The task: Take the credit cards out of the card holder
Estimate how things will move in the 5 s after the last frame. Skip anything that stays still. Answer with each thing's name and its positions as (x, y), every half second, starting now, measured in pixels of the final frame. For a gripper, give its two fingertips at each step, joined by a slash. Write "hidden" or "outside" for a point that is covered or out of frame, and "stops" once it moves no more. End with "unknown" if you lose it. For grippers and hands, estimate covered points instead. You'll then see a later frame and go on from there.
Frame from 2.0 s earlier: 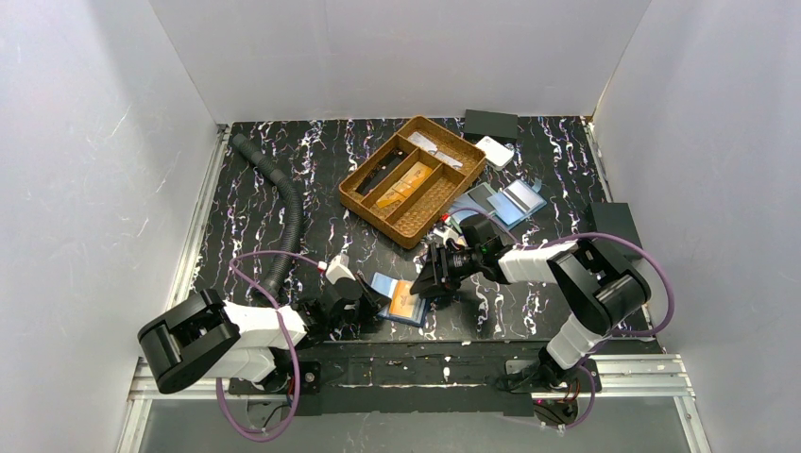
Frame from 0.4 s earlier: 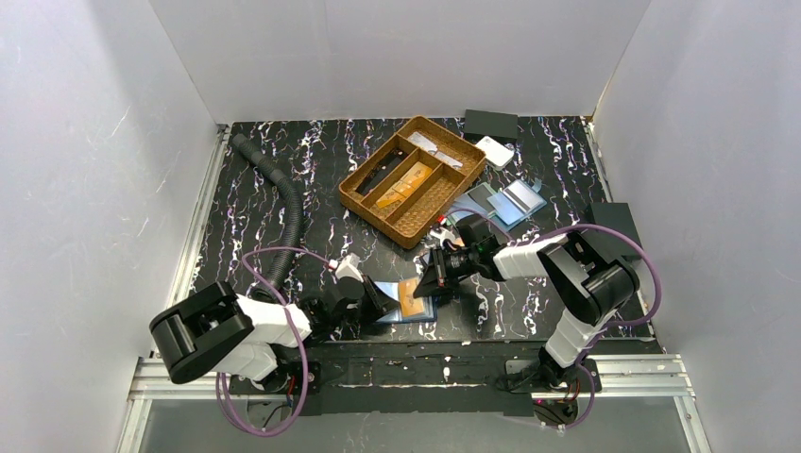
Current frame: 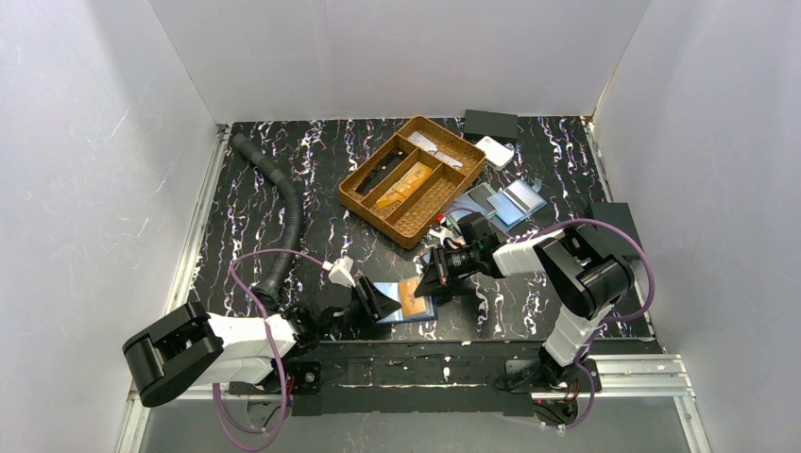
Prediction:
robot's left gripper: (389, 309)/(399, 304) (397, 309)/(406, 306) (402, 302)/(408, 299) (406, 296)/(407, 295) (399, 300)/(399, 300) (402, 304)/(403, 304) stops

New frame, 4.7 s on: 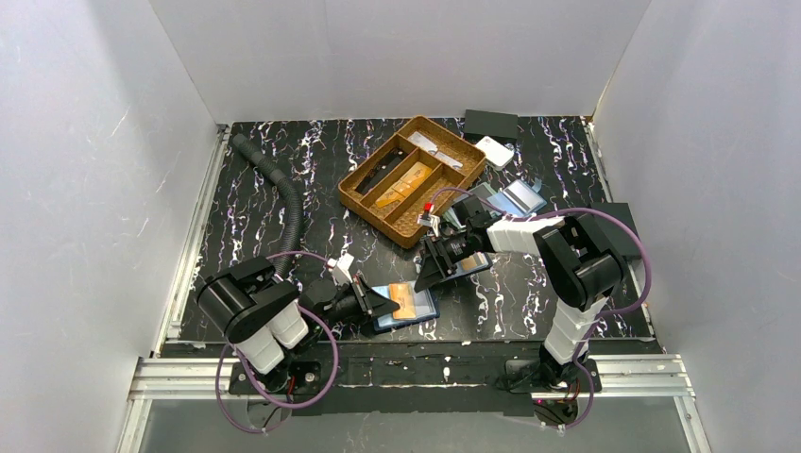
orange credit card: (402, 302) (405, 302) (409, 302) (409, 300) (407, 300) (405, 295) (403, 285) (401, 276) (403, 259) (418, 221) (424, 200)
robot's left gripper: (399, 306)/(399, 305) (403, 305)/(403, 305) (405, 305)/(406, 305) (407, 306)/(407, 306) (405, 304)/(405, 304) (402, 304)/(403, 304) (396, 305)/(396, 305) (395, 299)/(395, 298) (392, 280)/(392, 280) (407, 252)/(407, 252) (418, 205)/(418, 206)
robot's right gripper: (415, 289)/(420, 286) (415, 289)/(420, 288) (416, 289)/(419, 289) (418, 291)/(418, 291) (419, 289)/(419, 289) (421, 289)/(421, 289) (424, 290)/(424, 290) (430, 288)/(431, 286) (446, 277)/(444, 262) (447, 209)/(449, 178) (440, 179)/(442, 154)

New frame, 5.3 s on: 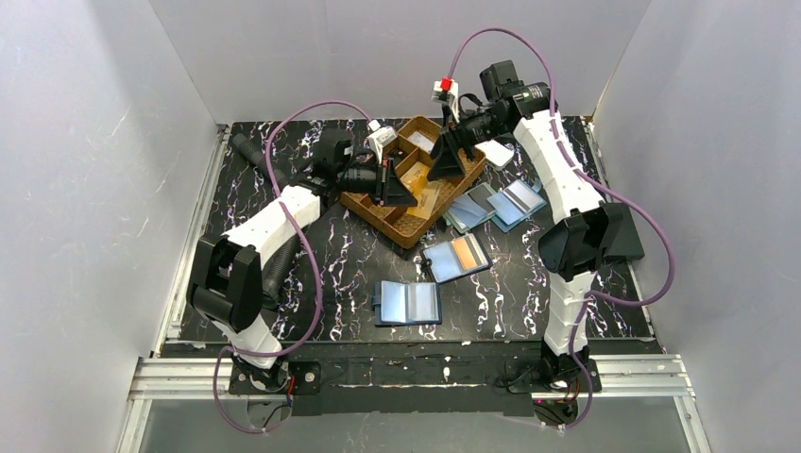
orange credit card: (423, 198) (421, 199) (419, 196) (414, 186) (404, 181) (401, 187) stops
robot's left gripper: (417, 202)/(418, 203) (415, 205)/(415, 205) (413, 199)/(415, 200) (347, 179)/(369, 176) (327, 195)/(353, 191) (327, 207)/(352, 200) (336, 216)/(355, 204) (356, 241)/(376, 235) (370, 282)/(391, 282) (375, 292)/(400, 293) (379, 279)/(408, 284)
robot's right gripper: (426, 178)/(429, 158) (420, 194)/(422, 180) (419, 193)/(419, 193) (412, 169)/(412, 169) (398, 180)/(398, 180) (400, 180)/(405, 179) (411, 167)/(426, 155) (450, 166)/(464, 146) (484, 239)/(496, 212) (472, 265)/(481, 241) (475, 264)/(485, 239)

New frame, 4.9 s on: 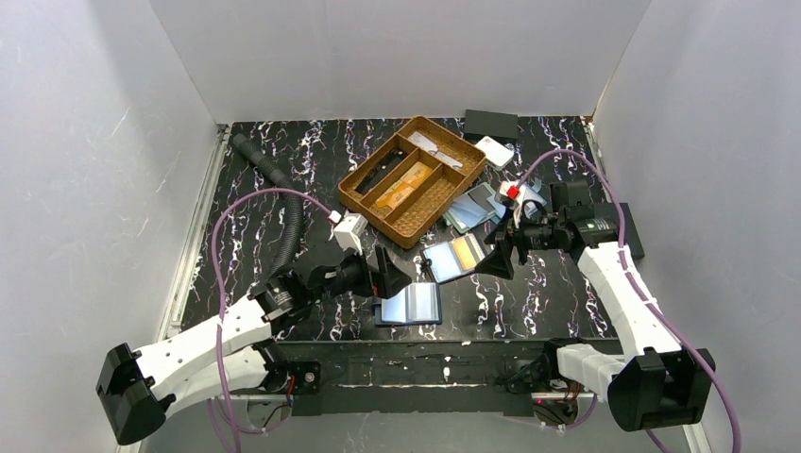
robot's left gripper: (382, 273)/(411, 278) (383, 280)/(409, 281) (394, 284)/(419, 282) (402, 302)/(427, 301) (403, 305)/(432, 305) (403, 303)/(432, 304) (406, 298)/(434, 298) (410, 296)/(436, 297) (405, 301)/(431, 302) (406, 303)/(430, 304) (405, 304)/(420, 303)
robot's right gripper: (475, 267)/(484, 242) (474, 271)/(483, 247) (467, 273)/(474, 253) (446, 277)/(448, 272) (458, 274)/(460, 269) (462, 282)/(463, 274) (467, 280)/(468, 271) stops

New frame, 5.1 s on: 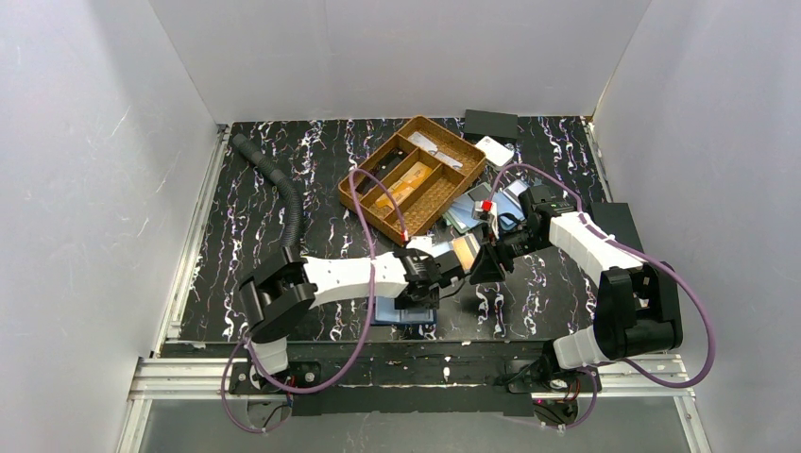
blue card holder: (404, 303) (398, 303) (397, 303) (393, 304) (393, 304) (392, 304) (385, 306) (380, 307) (379, 307) (380, 308) (387, 307)
robot's left gripper: (407, 303)/(424, 303) (402, 303)/(411, 302) (388, 306)/(398, 302) (370, 306)/(383, 300) (389, 296)/(409, 294) (393, 303)/(410, 305) (385, 305)/(399, 306) (376, 306)/(382, 304) (381, 305)/(382, 304) (382, 301)/(383, 301) (386, 299)/(386, 299)
robot's right gripper: (469, 281)/(470, 271) (469, 281)/(470, 271) (469, 282)/(470, 272) (470, 284)/(470, 274) (470, 284)/(470, 274) (470, 286)/(470, 276) (470, 286)/(470, 276) (470, 286)/(470, 276) (455, 298)/(453, 289) (406, 288)/(407, 276) (395, 288)/(402, 284)

